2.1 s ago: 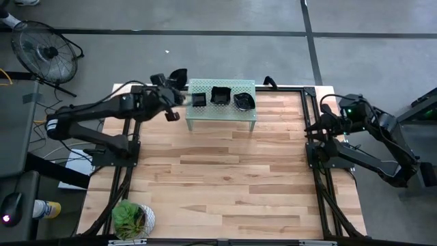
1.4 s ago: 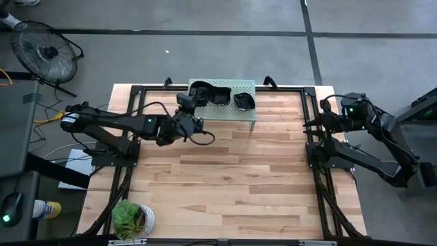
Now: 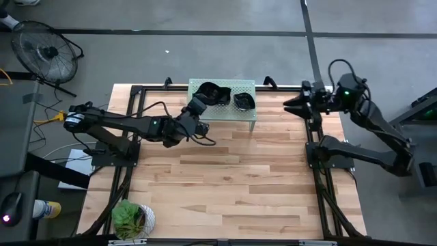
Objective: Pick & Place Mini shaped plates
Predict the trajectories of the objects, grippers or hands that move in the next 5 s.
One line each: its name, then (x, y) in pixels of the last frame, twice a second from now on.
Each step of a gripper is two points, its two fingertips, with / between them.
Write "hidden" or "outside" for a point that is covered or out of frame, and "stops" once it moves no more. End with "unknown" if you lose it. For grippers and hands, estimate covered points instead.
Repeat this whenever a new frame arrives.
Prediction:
black rounded mini plate: (208, 94) (212, 97) (215, 100) (217, 103) (217, 103) (217, 103) (217, 103) (218, 104) (219, 106) (220, 106) (221, 103)
robot's left gripper: (203, 97)/(203, 97) (203, 99)/(203, 99) (209, 105)/(209, 105) (208, 105)/(208, 105) (208, 105)/(208, 105) (209, 105)/(209, 105) (209, 105)/(209, 105) (209, 105)/(209, 105) (213, 108)/(211, 109) stops
robot's right gripper: (284, 109)/(283, 105) (252, 104)/(253, 98) (233, 99)/(235, 94) (228, 105)/(230, 101) (228, 104)/(230, 100) (227, 104)/(230, 99) (227, 103)/(229, 100) (228, 103)/(228, 102) (228, 103)/(228, 103) (229, 102)/(229, 102) (231, 99)/(231, 99)

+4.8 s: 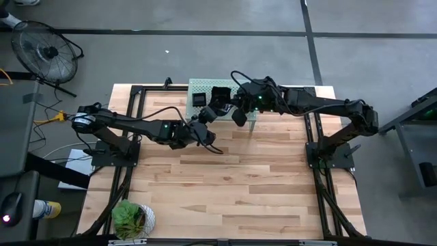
black rounded mini plate: (221, 105) (223, 98) (236, 92) (251, 85) (256, 84) (262, 84) (257, 84) (249, 91) (245, 95) (244, 98) (244, 99)
robot's left gripper: (215, 108)/(211, 112) (211, 102)/(207, 106) (198, 85)/(196, 90) (184, 84)/(186, 92) (164, 99)/(169, 108) (162, 112)/(165, 119) (169, 122)/(170, 129) (172, 126)/(172, 132) stops
robot's right gripper: (230, 101)/(230, 101) (233, 95)/(233, 95) (246, 86)/(246, 86) (262, 82)/(262, 82) (273, 83)/(273, 83) (273, 84)/(273, 84) (272, 85)/(272, 85) (260, 92)/(260, 92) (256, 97)/(256, 97) stops

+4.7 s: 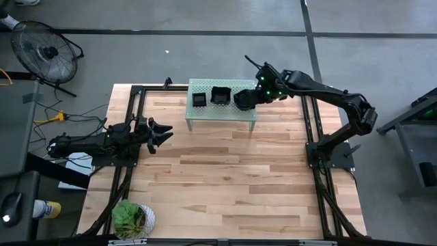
robot's right gripper: (255, 100)/(255, 100) (255, 100)/(255, 100) (254, 101)/(254, 101) (254, 102)/(254, 102) (253, 102)/(255, 102) (252, 102)/(256, 102) (251, 102)/(256, 100) (271, 95)/(275, 92) (271, 111)/(273, 109) (267, 126)/(267, 124) (271, 133)/(270, 129)

